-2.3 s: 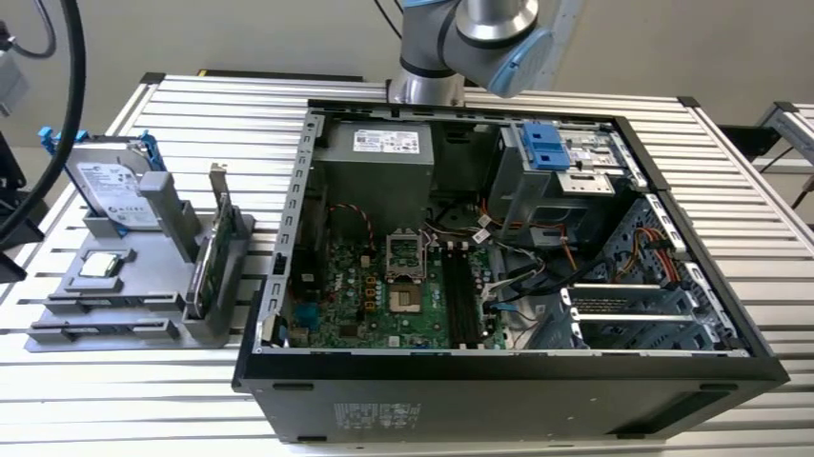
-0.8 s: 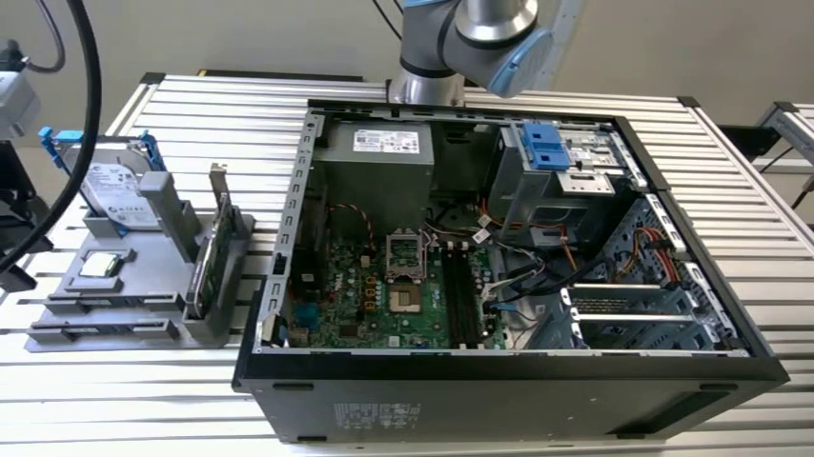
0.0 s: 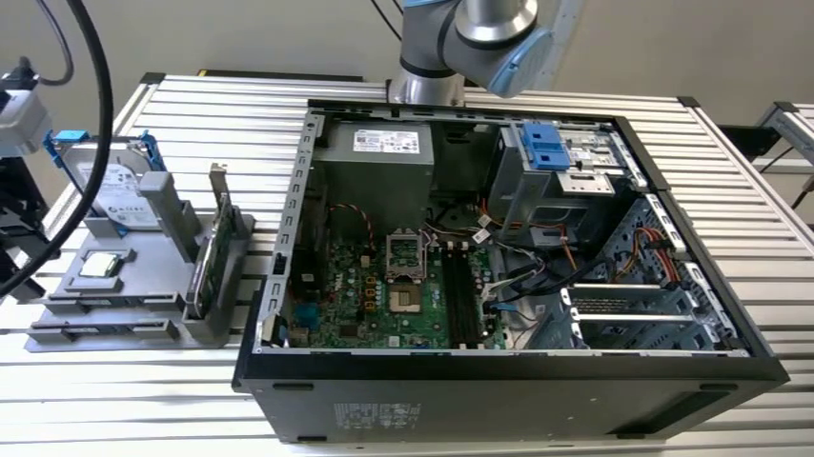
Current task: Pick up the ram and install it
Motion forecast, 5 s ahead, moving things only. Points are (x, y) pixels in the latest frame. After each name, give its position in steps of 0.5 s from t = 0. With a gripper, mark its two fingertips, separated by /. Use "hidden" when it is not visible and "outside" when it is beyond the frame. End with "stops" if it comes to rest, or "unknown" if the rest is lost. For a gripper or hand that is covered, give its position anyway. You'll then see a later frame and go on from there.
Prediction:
gripper: (18, 321)/(50, 240) (22, 324)/(54, 244) (26, 328)/(58, 248) (29, 331)/(61, 252) (33, 334)/(65, 256) (37, 337)/(68, 259) (41, 340)/(71, 263) (46, 344)/(75, 267) (50, 346)/(79, 270) (55, 345)/(83, 269) (60, 344)/(87, 270)

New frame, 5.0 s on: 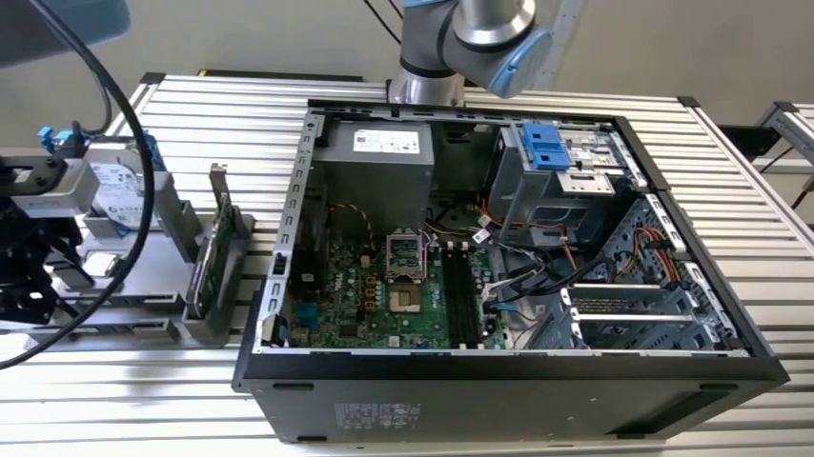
gripper: (60, 344)/(87, 270) (64, 345)/(90, 271) (68, 347)/(93, 274) (71, 349)/(95, 277) (73, 352)/(97, 280) (75, 354)/(99, 282) (77, 357)/(100, 285) (78, 360)/(101, 288) (79, 363)/(102, 291) stops

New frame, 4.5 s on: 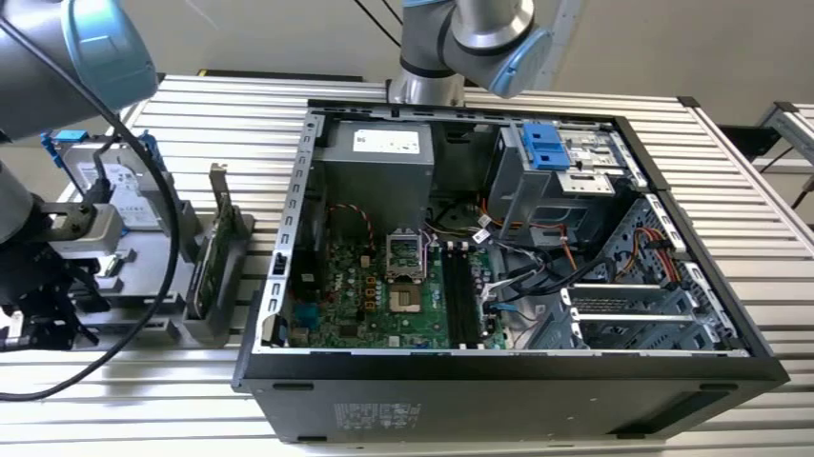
gripper: (80, 367)/(103, 295) (81, 369)/(104, 297) (82, 370)/(104, 298) (82, 370)/(104, 298) (95, 345)/(101, 327) (100, 337)/(100, 337) stops

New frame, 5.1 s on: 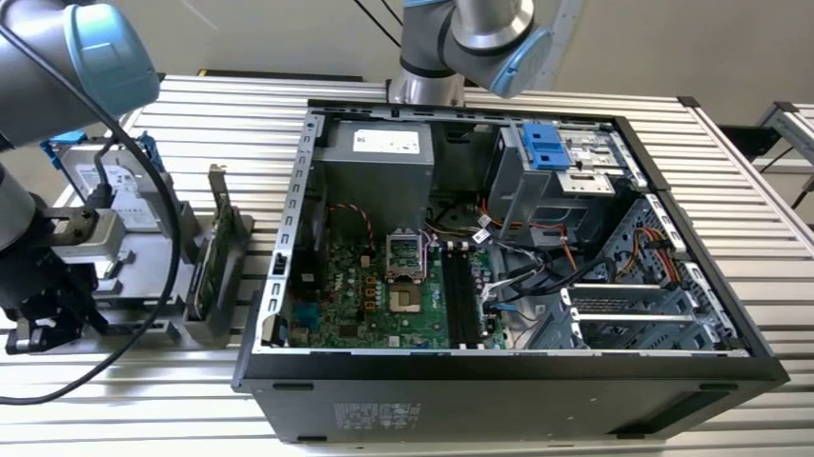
RAM stick: (102, 330) (99, 326) (96, 323) (93, 319) (92, 317) (90, 316) (89, 315) (89, 314) (87, 313) (84, 310) (81, 307)
gripper: (99, 336)/(99, 336) (96, 334)/(96, 334) (93, 331)/(93, 331) (90, 329)/(90, 329) (87, 326)/(87, 326) (86, 325)/(86, 325) (86, 325)/(86, 325) (86, 325)/(86, 325) (84, 323)/(84, 323) (81, 320)/(81, 320) (77, 317)/(77, 317)

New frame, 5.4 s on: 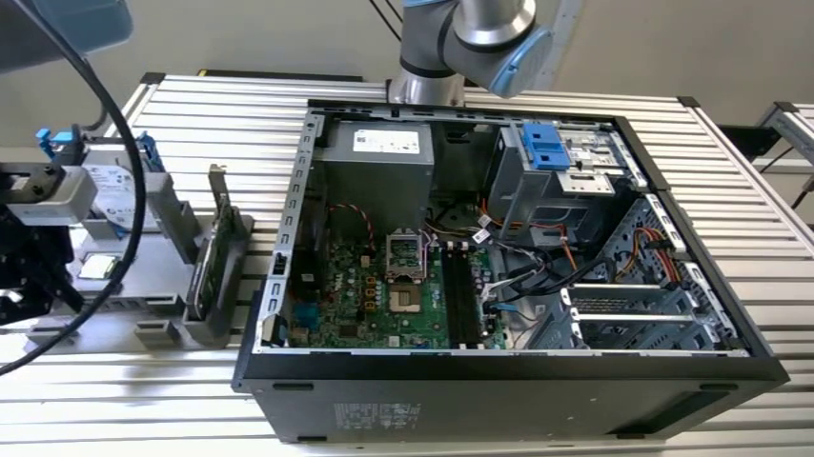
RAM stick: (79, 305) (76, 302) (72, 300) (70, 297) (67, 294) (64, 291) (60, 287) (56, 282) (53, 278) (49, 274) (46, 270)
gripper: (74, 315)/(74, 315) (70, 312)/(70, 312) (67, 309)/(67, 309) (63, 306)/(63, 306) (60, 303)/(60, 303) (57, 301)/(57, 301) (52, 297)/(52, 297) (48, 293)/(48, 293) (43, 289)/(43, 289) (38, 284)/(38, 284) (34, 281)/(34, 281)

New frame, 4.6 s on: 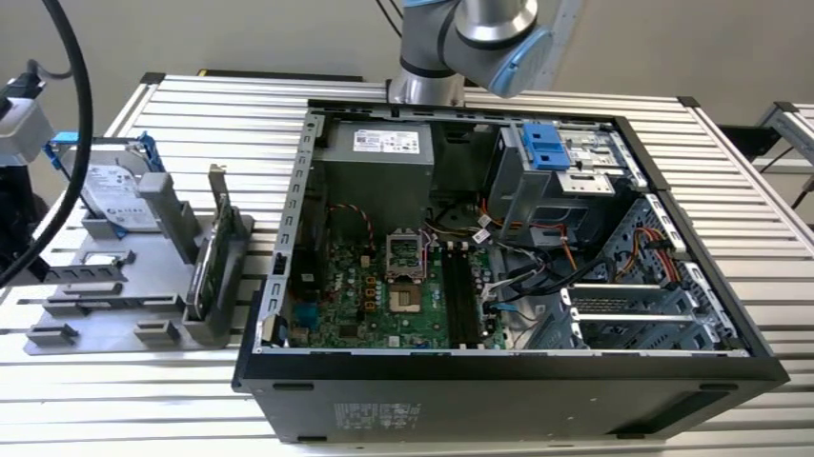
RAM stick: (48, 273) (45, 269) (42, 265) (39, 261) (35, 258) (31, 255) (27, 251) (23, 248) (20, 245) (16, 241) (11, 237)
gripper: (37, 284)/(37, 284) (33, 280)/(33, 280) (28, 276)/(28, 276) (23, 272)/(23, 272) (19, 268)/(19, 268) (14, 264)/(14, 264) (9, 261)/(9, 261) (5, 257)/(5, 257) (0, 253)/(0, 253) outside outside

